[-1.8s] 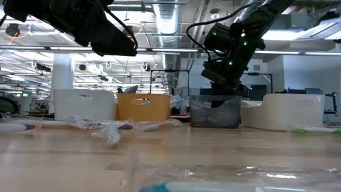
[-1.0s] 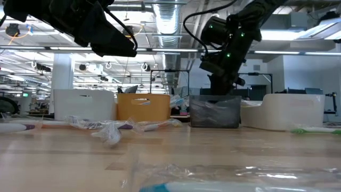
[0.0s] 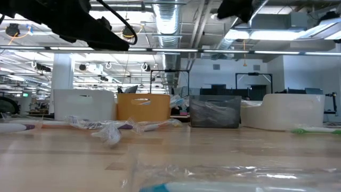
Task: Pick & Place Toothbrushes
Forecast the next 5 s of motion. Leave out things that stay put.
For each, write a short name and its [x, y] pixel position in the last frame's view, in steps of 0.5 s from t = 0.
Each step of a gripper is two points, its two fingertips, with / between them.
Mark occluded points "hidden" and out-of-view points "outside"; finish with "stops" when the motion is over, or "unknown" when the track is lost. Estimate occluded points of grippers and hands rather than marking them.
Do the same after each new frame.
robot's left gripper: [128, 48]/[118, 42] [121, 43]/[107, 38] [110, 55]/[93, 54] [108, 60]/[90, 59] [108, 61]/[91, 59] [107, 61]/[91, 56] [96, 21]/[75, 6] [91, 30]/[68, 17] [87, 47]/[66, 37] stops
robot's right gripper: [218, 16]/[218, 20] outside [249, 7]/[246, 9] [237, 24]/[235, 25] [226, 56]/[224, 55] [179, 66]/[176, 64] [154, 101]/[151, 99] [155, 115]/[152, 113] [157, 118]/[154, 116] [153, 139]/[150, 136] [142, 137]/[142, 136]

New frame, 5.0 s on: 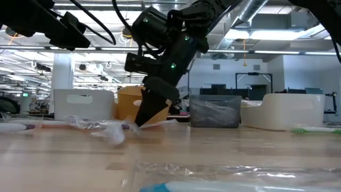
wrapped orange toothbrush with yellow bristles: [152, 124] [152, 124] [152, 124] [152, 124] [152, 124] [156, 125] [164, 126] [173, 127] [180, 128] [188, 117] [202, 91]
robot's right gripper: [142, 137]/[142, 136] [140, 137]/[140, 135] [140, 137]/[140, 135] [140, 136]/[140, 136] [141, 136]/[141, 136] [145, 137]/[145, 137] [157, 131]/[157, 131] [165, 130]/[165, 130] [169, 133]/[169, 133] [175, 125]/[175, 125] [189, 78]/[189, 78]

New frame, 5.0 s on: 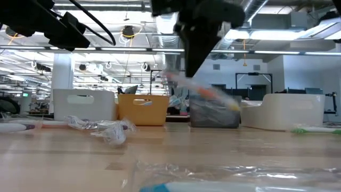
wrapped orange toothbrush with yellow bristles: [202, 91] [224, 43] [246, 5] [269, 16] [279, 24] [279, 29] [281, 39] [284, 56] [280, 66] [275, 73] [280, 81]
robot's right gripper: [189, 78]/[189, 78] [207, 28]/[207, 28] outside outside [266, 7]/[266, 7] [264, 13]/[264, 13] [265, 25]/[265, 25] [273, 50]/[273, 50] [261, 53]/[261, 53] [257, 61]/[257, 61] [259, 71]/[259, 71]

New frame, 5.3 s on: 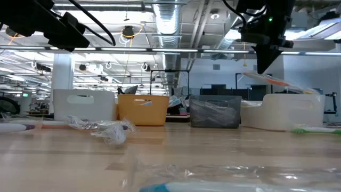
wrapped orange toothbrush with yellow bristles: [280, 83] [275, 87] [278, 91] [281, 95] [284, 98] [285, 102] [285, 105] stops
robot's right gripper: [260, 74]/[260, 74] [257, 74]/[257, 74] [268, 87]/[268, 87] [267, 89]/[267, 89] [263, 89]/[263, 89] [266, 99]/[266, 99] [266, 103]/[266, 103] [265, 104]/[267, 103] [262, 101]/[270, 100] [262, 83]/[268, 83] [271, 65]/[271, 69]

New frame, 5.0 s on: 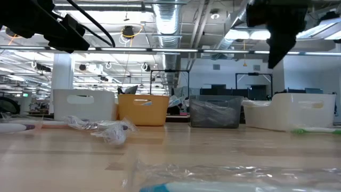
wrapped purple and white toothbrush: [99, 125] [99, 125] [99, 125] [99, 125] [99, 126] [99, 97] [100, 60] [105, 28] [123, 18] [142, 7] [141, 7]
wrapped toothbrush with striped bristles: [111, 133] [111, 133] [111, 133] [111, 133] [113, 132] [119, 131] [126, 130] [131, 129] stops
wrapped white toothbrush with purple tip: [13, 127] [13, 127] [13, 127] [13, 127] [13, 127] [10, 128] [6, 130] [3, 131] stops
robot's left gripper: [87, 47]/[67, 36] [88, 66]/[66, 63] [98, 102]/[80, 107] [96, 128]/[80, 136] [88, 137]/[76, 141] [78, 138]/[76, 138] [80, 87]/[80, 87] [116, 4]/[116, 4] outside outside outside
robot's right gripper: [271, 65]/[271, 69] outside/[233, 12] [239, 9]/[228, 22] [236, 9]/[226, 23] [236, 9]/[225, 22] [236, 9]/[225, 22] [236, 9]/[225, 22] outside/[221, 11] outside outside outside

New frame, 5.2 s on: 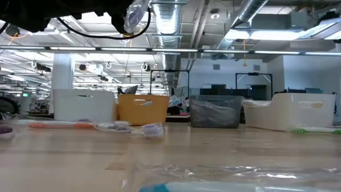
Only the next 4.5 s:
wrapped purple and white toothbrush: [140, 7] [142, 9] [145, 13] [185, 28] [215, 46] [214, 73] [213, 101] [213, 105] [213, 109] [213, 111]
robot's left gripper: outside outside outside [153, 4]/outside [147, 20]/[139, 1] [142, 34]/[134, 20] [141, 39]/[134, 25] [140, 39]/[132, 23] [140, 39]/[132, 24] [140, 44]/[132, 28]
robot's right gripper: outside outside outside [186, 21]/[186, 22] [207, 39]/[207, 40] [204, 71]/[204, 71] [201, 94]/[202, 94] [199, 100]/[200, 101] [200, 100]/[202, 101] [201, 91]/[207, 92]

